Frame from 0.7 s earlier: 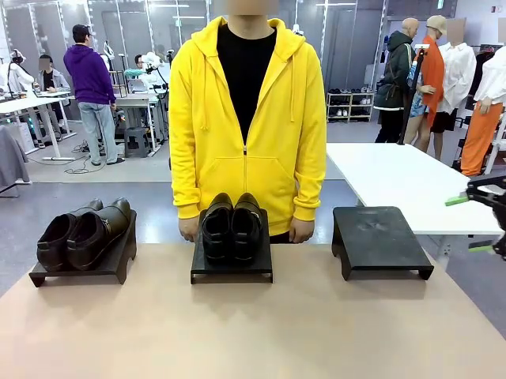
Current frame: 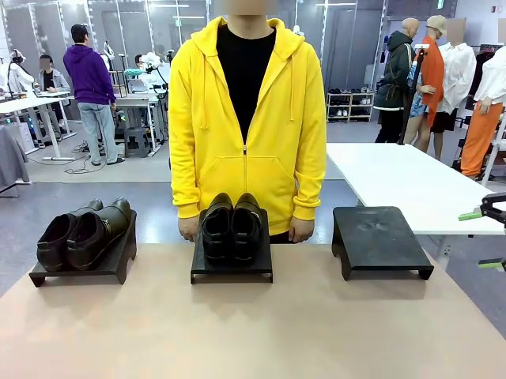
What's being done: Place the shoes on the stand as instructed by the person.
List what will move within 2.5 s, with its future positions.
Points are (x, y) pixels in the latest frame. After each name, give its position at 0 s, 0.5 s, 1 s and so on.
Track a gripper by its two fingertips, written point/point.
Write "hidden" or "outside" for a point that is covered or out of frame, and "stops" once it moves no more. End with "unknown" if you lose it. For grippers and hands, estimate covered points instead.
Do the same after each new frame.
robot's right gripper: (479, 264)/(462, 221) (504, 272)/(488, 228) outside stops

